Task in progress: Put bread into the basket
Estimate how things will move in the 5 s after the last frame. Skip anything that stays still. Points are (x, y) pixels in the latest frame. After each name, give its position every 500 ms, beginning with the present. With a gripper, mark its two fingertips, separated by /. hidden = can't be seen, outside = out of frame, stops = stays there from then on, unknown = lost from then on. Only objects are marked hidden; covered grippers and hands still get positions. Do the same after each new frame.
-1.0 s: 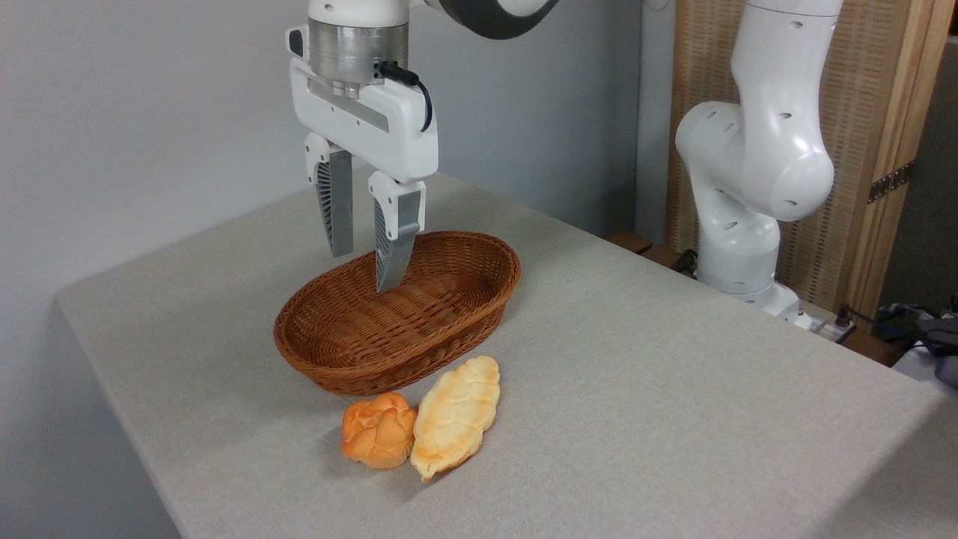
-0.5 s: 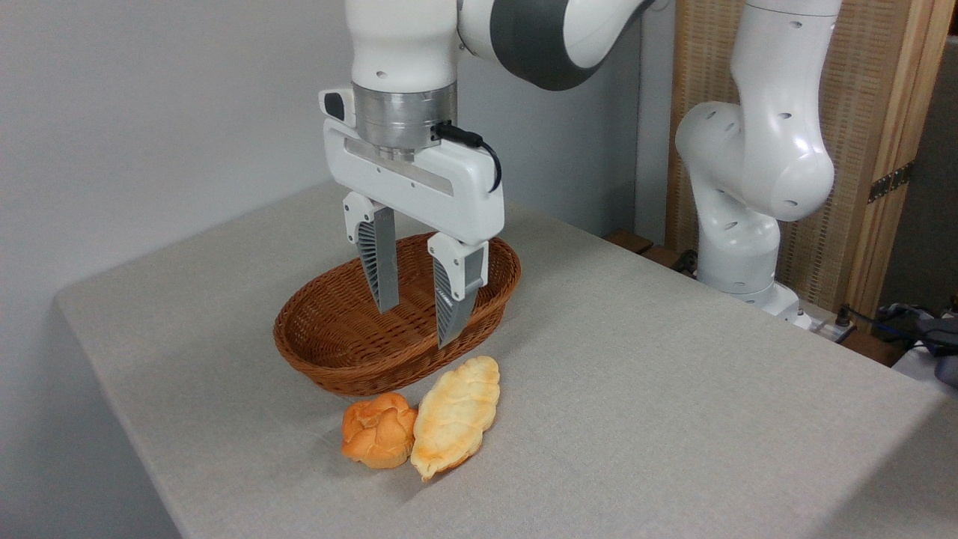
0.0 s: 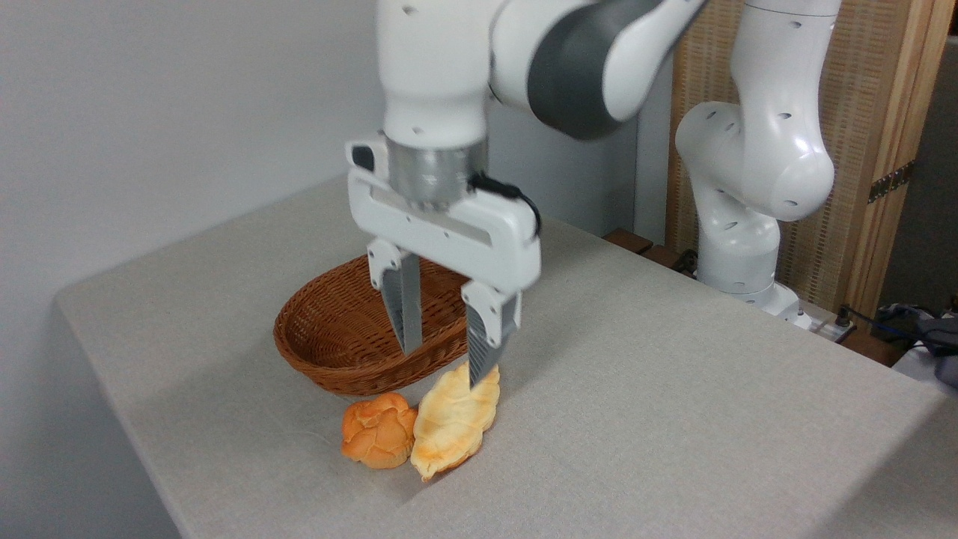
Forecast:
long pale yellow bread: (457, 416) (454, 416) (454, 411) (454, 409) (453, 412) (453, 417) (441, 404) (410, 371) (393, 346) (378, 325) (370, 318)
robot gripper: (410, 353)/(474, 389) (414, 397)/(482, 430) (415, 408)/(481, 440) (416, 414)/(481, 445) (419, 416)/(476, 444) (426, 417)/(467, 437) (416, 401)/(451, 418) (384, 362)/(421, 383) (367, 338)/(400, 359) (354, 317)/(382, 338) (345, 305)/(375, 329)

